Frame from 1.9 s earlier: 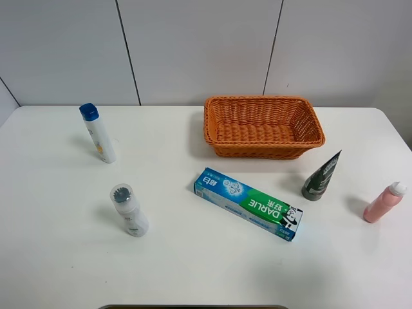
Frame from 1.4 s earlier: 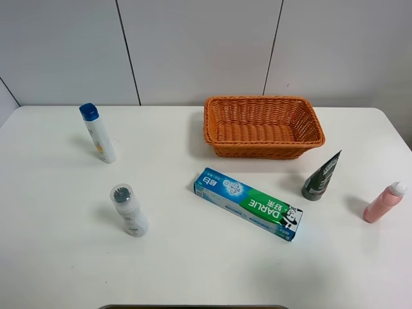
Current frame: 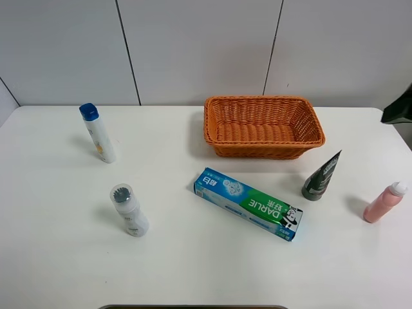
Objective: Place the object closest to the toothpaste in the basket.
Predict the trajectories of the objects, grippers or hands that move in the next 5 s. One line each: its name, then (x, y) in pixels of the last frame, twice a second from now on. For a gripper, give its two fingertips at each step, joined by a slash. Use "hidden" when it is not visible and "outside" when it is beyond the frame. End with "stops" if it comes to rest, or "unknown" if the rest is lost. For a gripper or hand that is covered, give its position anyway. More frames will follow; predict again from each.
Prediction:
black robot gripper: (381, 122)/(411, 156) (341, 129)/(395, 163) (323, 141)/(373, 173) (312, 154)/(359, 183) (303, 164)/(346, 190) (299, 170)/(341, 194) (303, 172)/(335, 191) (307, 174)/(329, 188) (311, 176)/(324, 185) (311, 176)/(324, 185) (313, 173)/(326, 181)

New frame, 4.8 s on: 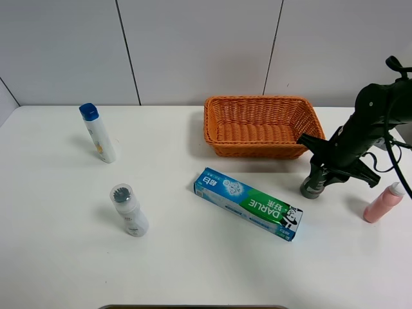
dark cosmetic tube: (319, 176) (324, 165) (331, 142) (329, 122) (326, 89) (302, 83) (278, 93) (268, 110) (264, 120) (263, 124) (263, 124)
black robot gripper: (311, 176)/(324, 185) (316, 164)/(330, 174) (325, 140)/(339, 150) (323, 118)/(337, 129) (320, 84)/(334, 94) (295, 78)/(308, 87) (271, 89)/(283, 96) (262, 108)/(273, 114) (257, 117)/(268, 124) (256, 121)/(267, 127) (256, 121)/(267, 127)

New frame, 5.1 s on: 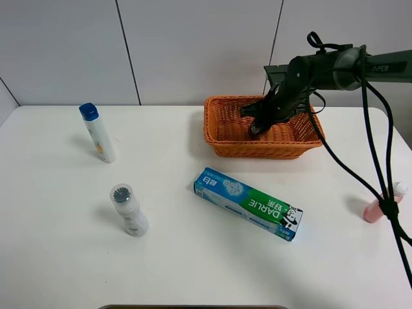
black robot gripper: (256, 121)/(267, 127) (249, 121)/(275, 123) (243, 122)/(283, 120) outside outside outside outside outside outside outside outside

